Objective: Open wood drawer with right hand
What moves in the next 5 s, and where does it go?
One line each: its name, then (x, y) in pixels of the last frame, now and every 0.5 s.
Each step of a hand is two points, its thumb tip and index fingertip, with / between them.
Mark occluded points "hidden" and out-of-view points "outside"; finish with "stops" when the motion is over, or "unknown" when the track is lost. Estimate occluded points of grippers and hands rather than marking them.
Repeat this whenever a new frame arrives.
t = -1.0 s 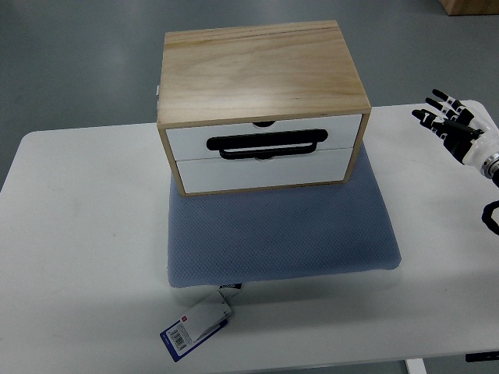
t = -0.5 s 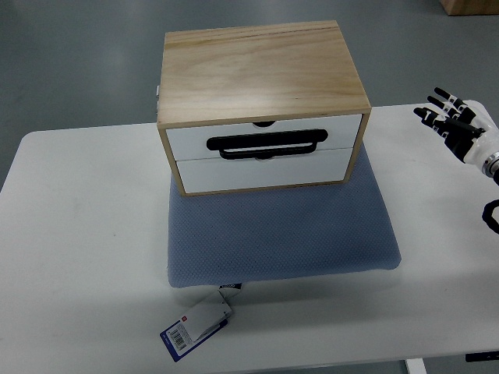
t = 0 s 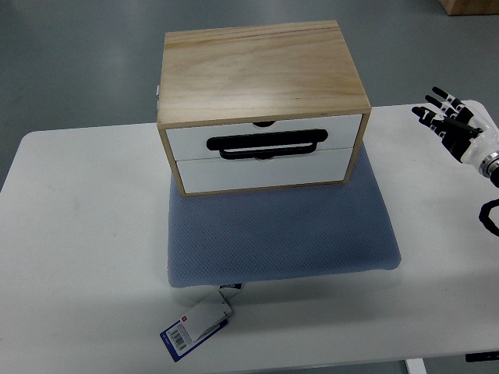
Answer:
black and white robot hand: (443, 118)/(434, 89) (445, 115)/(436, 84) (453, 110)/(444, 79) (463, 106)/(455, 73) (480, 98)/(470, 58) outside outside outside (288, 140)/(270, 102) (287, 164)/(279, 126) (283, 172)/(273, 137)

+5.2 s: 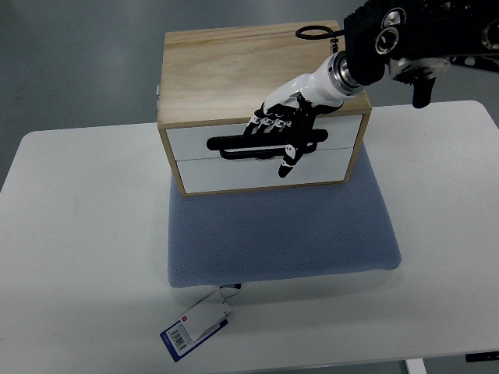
white-front wooden drawer with black handle: (265, 138) (265, 138) (266, 143) (267, 148) (267, 153) (268, 157) (268, 160) stops
black and white robot hand: (281, 175)/(271, 141) (284, 183)/(272, 148) (291, 191)/(275, 157) (298, 199)/(279, 166) (305, 207)/(281, 175) (307, 218)/(281, 185) (309, 229)/(281, 195) (313, 233)/(283, 198) (308, 196)/(286, 158) outside outside

